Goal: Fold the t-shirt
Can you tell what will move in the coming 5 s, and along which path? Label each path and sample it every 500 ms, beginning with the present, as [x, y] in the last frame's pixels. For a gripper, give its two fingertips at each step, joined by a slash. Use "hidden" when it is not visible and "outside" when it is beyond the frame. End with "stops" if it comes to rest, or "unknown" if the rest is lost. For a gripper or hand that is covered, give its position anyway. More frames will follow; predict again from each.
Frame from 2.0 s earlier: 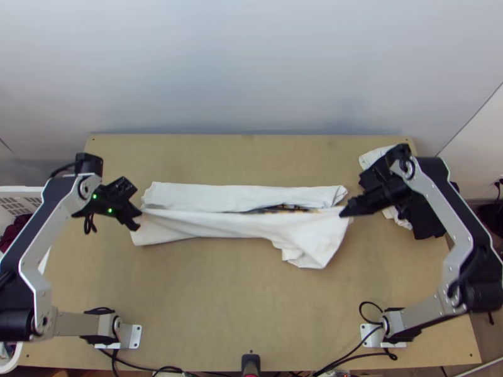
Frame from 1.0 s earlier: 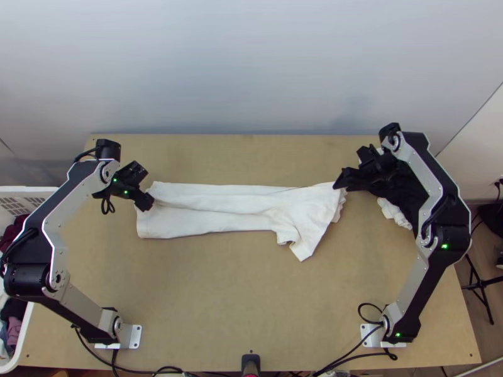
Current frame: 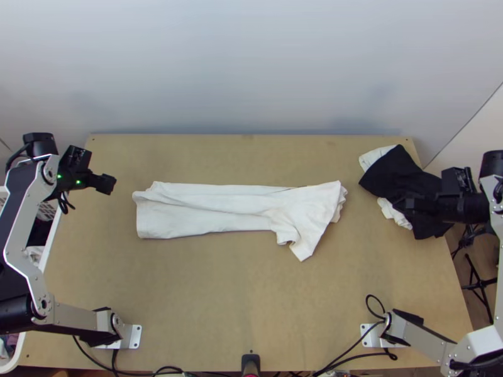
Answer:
robot's left gripper: [92, 173]/[117, 182] [111, 174]/[135, 183] [119, 179]/[142, 188] [127, 187]/[149, 196] [136, 186]/[158, 195] [148, 187]/[170, 197] [145, 188]/[167, 197] [137, 191]/[159, 197] [128, 202]/[150, 204] [131, 207]/[152, 207] [134, 211]/[154, 210]
robot's right gripper: [389, 204]/[418, 208] [392, 201]/[421, 206] [387, 200]/[417, 205] [380, 209]/[409, 212] [370, 210]/[399, 209] [365, 211]/[393, 208] [346, 216]/[363, 210] [330, 197]/[333, 196] [318, 192]/[319, 191] stops

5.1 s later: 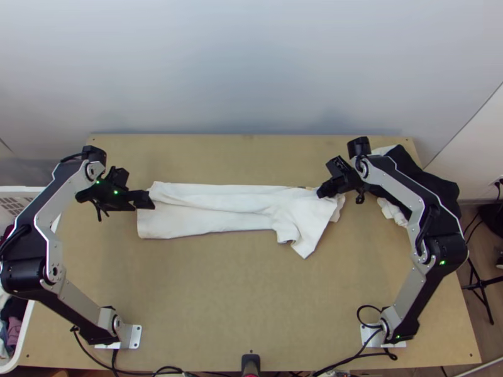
white t-shirt: [247, 212] [247, 212] [247, 212] [247, 212] [249, 211] [259, 210] [275, 209] [292, 207] [294, 211] stops
robot's left gripper: [135, 211]/[155, 209] [139, 210]/[159, 208] [147, 210]/[165, 207] [161, 211]/[164, 210] [168, 203]/[168, 203] [185, 194]/[186, 194] [241, 188]/[241, 188] [298, 191]/[298, 191] [312, 207]/[326, 208] [309, 182]/[322, 183] [272, 180]/[277, 181]
robot's right gripper: [316, 192]/[316, 192] [311, 196]/[312, 196] [310, 201]/[310, 201] [308, 204]/[308, 204] [310, 197]/[310, 197] [338, 195]/[338, 195] [352, 215]/[352, 215] [359, 229]/[360, 229] [360, 228]/[360, 228] [361, 230]/[362, 230] [356, 228]/[357, 227]

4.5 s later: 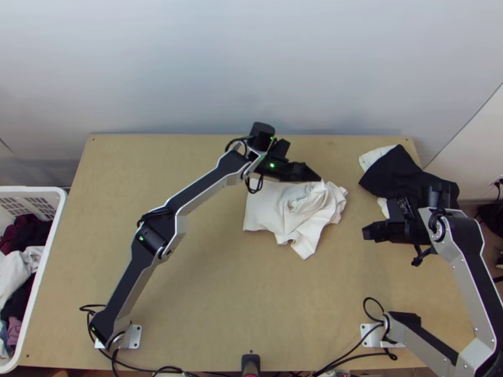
white t-shirt: [294, 212] [294, 212] [294, 213] [294, 213] [294, 213] [295, 215] [296, 215] [295, 215] [294, 215] [293, 215] [281, 213]
robot's left gripper: [309, 182]/[322, 183] [272, 180]/[277, 181] [265, 198]/[265, 198] [265, 208]/[265, 208] [263, 210]/[263, 210] [261, 210]/[261, 210] [261, 210]/[261, 210] [251, 201]/[266, 208] [235, 188]/[253, 193] [214, 188]/[232, 191] [205, 191]/[223, 193]
robot's right gripper: [361, 230]/[362, 230] [356, 228]/[357, 227] [330, 213]/[331, 213] [294, 197]/[295, 197] [285, 207]/[285, 207] [314, 209]/[315, 209] [354, 208]/[355, 207] [344, 215]/[360, 215] [333, 212]/[348, 215] [317, 209]/[331, 213] [298, 210]/[311, 212]

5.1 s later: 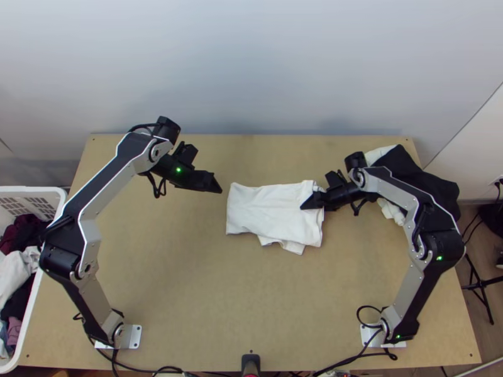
white t-shirt: [277, 213] [273, 213] [313, 183] [352, 153] [384, 153] [407, 171] [412, 177] stops
robot's left gripper: [204, 191]/[222, 194] [198, 193]/[217, 195] [195, 195]/[213, 196] [191, 198]/[209, 199] [190, 203]/[208, 204] [188, 208]/[206, 209] [188, 212]/[205, 214] [187, 213]/[204, 215] [188, 213]/[205, 215] [179, 204]/[197, 208] [153, 191]/[177, 198]
robot's right gripper: [298, 211]/[307, 212] [296, 209]/[299, 210] [312, 163]/[315, 164] [361, 136]/[363, 138] [410, 137]/[412, 140] [431, 173]/[433, 176] [438, 190]/[439, 193] [436, 188]/[445, 203] [452, 196]/[465, 212] [457, 188]/[479, 200] [398, 188]/[432, 188]

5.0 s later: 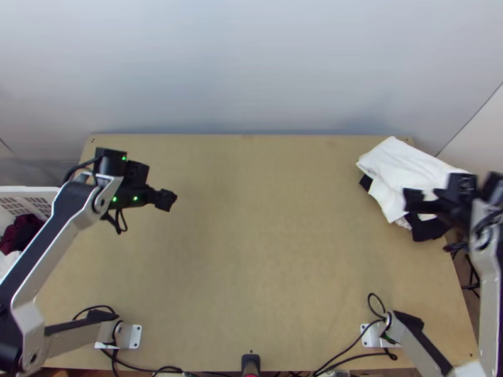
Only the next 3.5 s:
robot's left gripper: [153, 191]/[177, 198] [129, 212]/[157, 221] [116, 218]/[145, 225] [120, 217]/[148, 221] [126, 226]/[154, 235] [125, 228]/[153, 236] stops
robot's right gripper: [398, 188]/[432, 188] [385, 197]/[422, 195] [399, 207]/[440, 205] [379, 223]/[417, 219] [369, 230]/[404, 226] [371, 231]/[406, 228] stops

